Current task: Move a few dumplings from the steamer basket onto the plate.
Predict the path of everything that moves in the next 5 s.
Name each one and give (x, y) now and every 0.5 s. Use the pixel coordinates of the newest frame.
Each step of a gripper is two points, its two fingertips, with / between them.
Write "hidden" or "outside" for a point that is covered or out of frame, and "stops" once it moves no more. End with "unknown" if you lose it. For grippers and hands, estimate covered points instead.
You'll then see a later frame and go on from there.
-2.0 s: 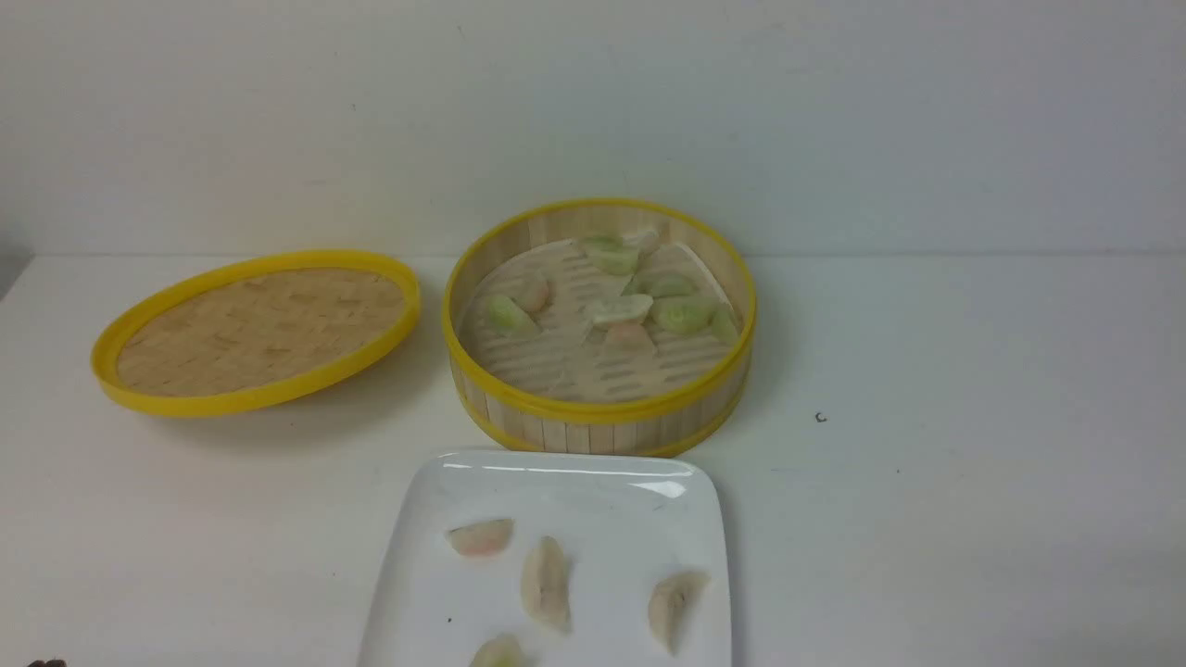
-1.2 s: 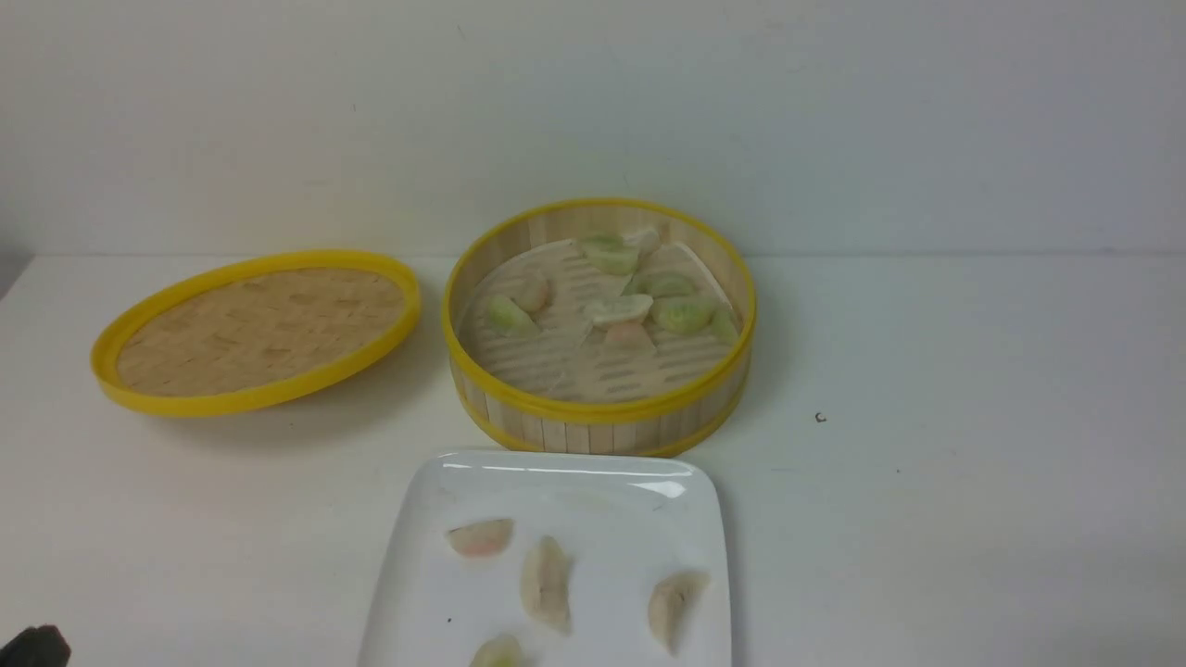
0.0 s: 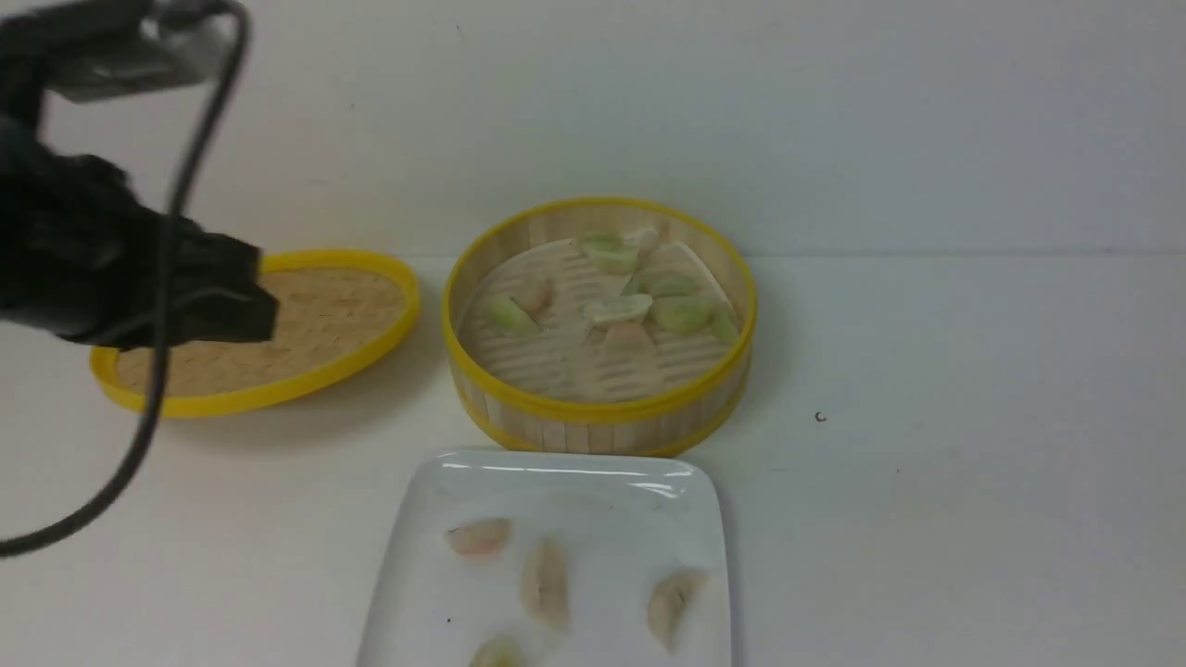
pale pink dumpling: (532, 293) (532, 293) (532, 293) hidden hidden hidden (530, 648) hidden hidden hidden hidden
robot's left gripper: (266, 320)/(266, 320) (483, 270)/(483, 270) (522, 252)/(551, 268) (531, 294)/(546, 302) (488, 196)/(507, 205) (515, 583)/(533, 596) (541, 632)/(586, 665) (387, 448)/(387, 448) (249, 575)/(249, 575) (208, 631)/(208, 631) (180, 632)/(180, 632)
robot's right gripper: outside outside outside outside outside outside (1173, 554)/(1174, 554) (915, 380)/(915, 380) (693, 284)/(720, 265) (667, 322)/(700, 287) (685, 327)/(698, 313)

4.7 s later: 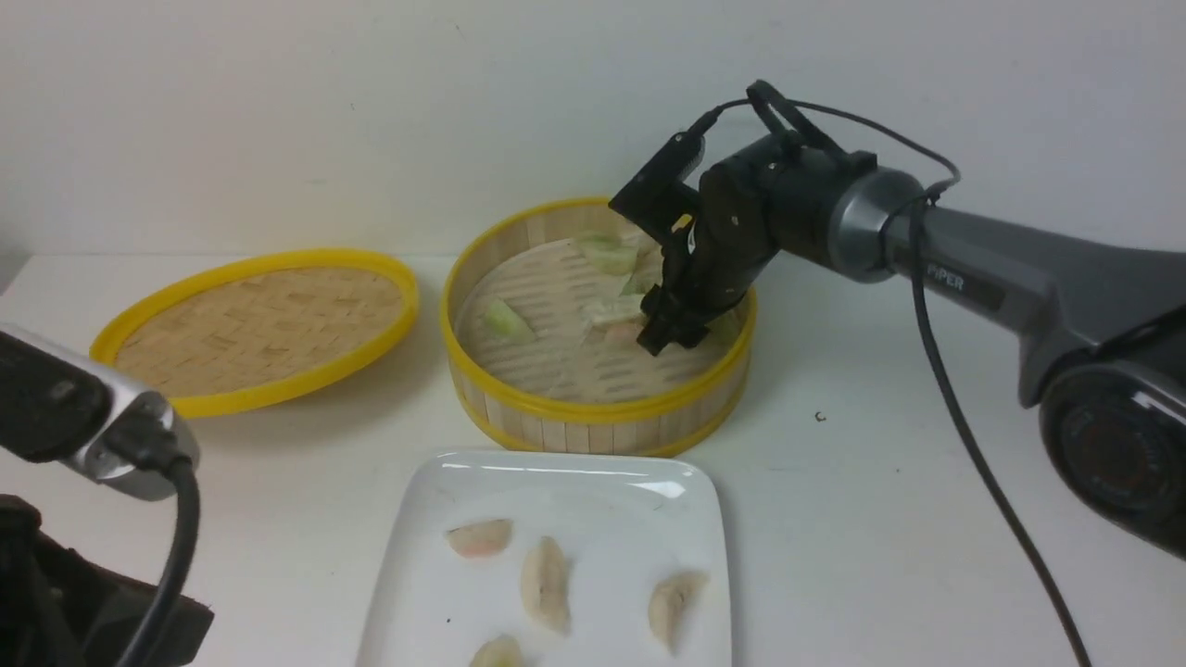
green dumpling: hidden hidden (657, 454) (608, 608) stops
robot's left gripper: (190, 631)/(190, 631) (180, 629)/(180, 629) (183, 612)/(183, 612) (184, 612)/(184, 612) (184, 610)/(184, 610) (223, 547)/(223, 547) (177, 500)/(177, 500) (80, 597)/(80, 597) (15, 569)/(15, 569) outside outside
robot's right gripper: (668, 329)/(700, 294) (684, 298)/(700, 285) (644, 475)/(662, 460) (577, 588)/(630, 545) (863, 270)/(867, 269) outside outside outside stops

